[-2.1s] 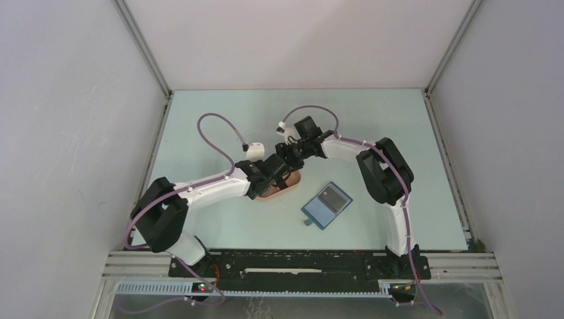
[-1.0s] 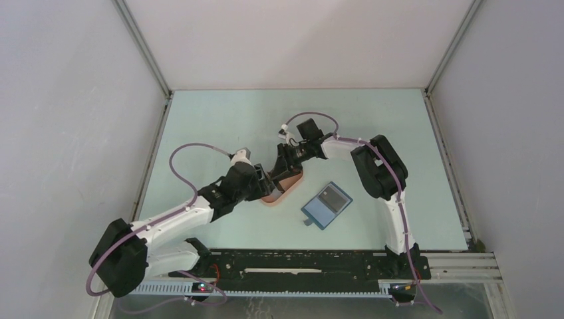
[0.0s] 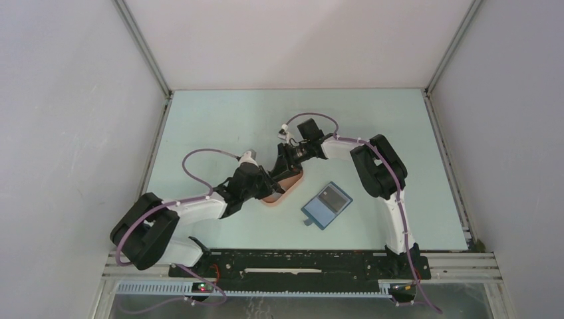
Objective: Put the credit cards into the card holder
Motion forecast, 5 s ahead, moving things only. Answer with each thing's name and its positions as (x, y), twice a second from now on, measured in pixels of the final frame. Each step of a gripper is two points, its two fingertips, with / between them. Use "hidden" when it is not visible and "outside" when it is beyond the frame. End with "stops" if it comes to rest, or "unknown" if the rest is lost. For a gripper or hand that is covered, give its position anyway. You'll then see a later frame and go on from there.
black credit card: (276, 185) (271, 183) (268, 170) (275, 171) (280, 172) (283, 173) (282, 172) (281, 170) stops
robot's left gripper: (277, 186)/(278, 186) (272, 188)/(272, 188) (270, 176)/(270, 176) (276, 177)/(276, 177) (284, 178)/(284, 178) (285, 177)/(285, 177) (286, 178)/(288, 179) (288, 181)/(288, 181) (287, 180)/(287, 180) (284, 178)/(284, 178) (283, 177)/(283, 177)
robot's right gripper: (272, 177)/(277, 179) (275, 176)/(281, 176) (290, 155)/(297, 138) (289, 168)/(294, 158) (279, 168)/(283, 162) (279, 165)/(279, 164) (279, 166)/(279, 166) (280, 171)/(281, 165) (274, 170)/(279, 163) (274, 167)/(277, 164) (276, 165)/(276, 165)

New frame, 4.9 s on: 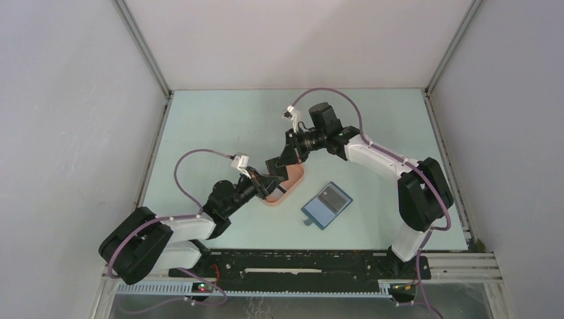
black credit card: (277, 169) (276, 169) (276, 173) (275, 173) (275, 176) (278, 180) (278, 180) (277, 178) (276, 176) stops
robot's right gripper: (276, 165)/(276, 165) (275, 165)/(275, 165) (275, 168)/(275, 167) (269, 171)/(271, 166) (271, 170)/(271, 170) (272, 177)/(272, 177) (274, 175)/(274, 169) (279, 167)/(279, 166) (281, 165)/(281, 165) (282, 166)/(282, 166) (282, 161)/(282, 161)

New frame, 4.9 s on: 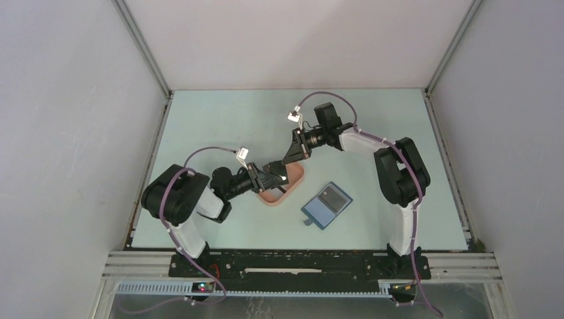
black credit card: (275, 173) (280, 170) (291, 169) (302, 178) (307, 189) (307, 193) (306, 195) (306, 196) (310, 201) (313, 203) (318, 206)
robot's left gripper: (280, 178)/(281, 178) (276, 179)/(280, 179) (271, 177)/(277, 177) (270, 175)/(280, 178) (282, 182)/(290, 187) (292, 193)/(298, 198) (301, 193)/(302, 194) (299, 192)/(299, 192) (301, 197)/(301, 197) (305, 199)/(305, 199) (310, 201)/(310, 201)
robot's right gripper: (283, 162)/(283, 162) (287, 159)/(287, 159) (295, 154)/(295, 154) (308, 170)/(308, 170) (311, 177)/(311, 177) (309, 183)/(309, 183) (307, 190)/(307, 190) (324, 180)/(326, 173) (350, 182)/(350, 182) (348, 190)/(348, 190) (346, 193)/(346, 193)

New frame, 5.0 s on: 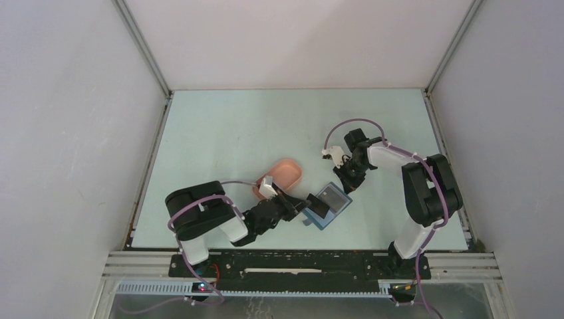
robot's left gripper: (310, 201)/(310, 201) (311, 202)/(311, 202) (312, 202)/(312, 202) (313, 206)/(313, 206) (317, 205)/(317, 205) (317, 205)/(317, 205) (319, 202)/(319, 202) (320, 200)/(320, 200) stops
robot's right gripper: (346, 193)/(346, 193) (345, 193)/(345, 193) (345, 193)/(345, 193) (345, 193)/(345, 193) (345, 193)/(345, 193) (345, 193)/(345, 193) (345, 193)/(345, 193) (344, 194)/(346, 192) (332, 200)/(332, 200) (322, 220)/(322, 220) (328, 206)/(328, 206)

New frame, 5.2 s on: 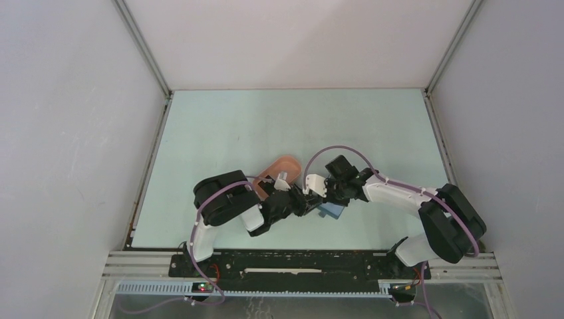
black credit card: hidden hidden hidden hidden (338, 177) (333, 181) (322, 191) (319, 191) hidden hidden hidden
blue card holder: (334, 199) (335, 193) (336, 187) (337, 182) (337, 181) (331, 185) (320, 196) (319, 196) (320, 196) stops
robot's left gripper: (322, 200)/(323, 198) (325, 200)/(326, 198) (326, 199)/(327, 198) (323, 199)/(325, 198) (322, 207)/(326, 206) (313, 198)/(320, 204) (302, 207)/(307, 219) (274, 190)/(287, 208) (267, 191)/(283, 206) stops
robot's right gripper: (334, 200)/(334, 200) (335, 192)/(335, 192) (336, 181)/(336, 181) (337, 174)/(341, 169) (343, 161)/(352, 156) (341, 172)/(347, 169) (330, 185)/(333, 179) (325, 217)/(323, 197) (317, 231)/(315, 214) (312, 224)/(312, 220) (315, 211)/(315, 211)

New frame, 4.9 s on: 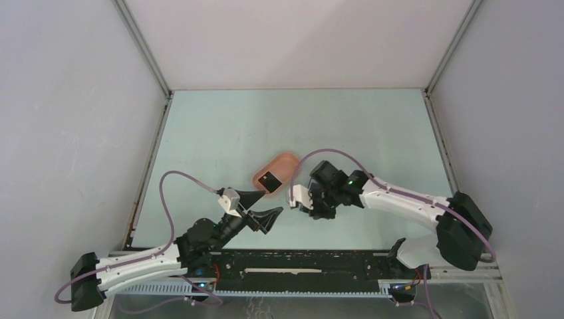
blue card holder: (322, 192) (321, 189) (322, 188) (323, 187) (324, 187) (324, 185) (324, 185) (317, 200) (315, 205) stops
robot's left gripper: (266, 192)/(282, 206) (268, 194)/(284, 208) (279, 198)/(295, 211) (301, 195)/(316, 205) (318, 185)/(324, 187) (318, 185)/(324, 187) (308, 186)/(318, 195) (300, 199)/(306, 215) (310, 202)/(313, 220) (316, 202)/(316, 218) (317, 211)/(317, 215)
robot's right gripper: (315, 216)/(315, 216) (325, 175)/(325, 175) (335, 176)/(337, 173) (342, 163)/(347, 156) (334, 179)/(341, 170) (331, 187)/(339, 181) (333, 183)/(336, 181) (323, 195)/(324, 193) (323, 202)/(324, 201) stops

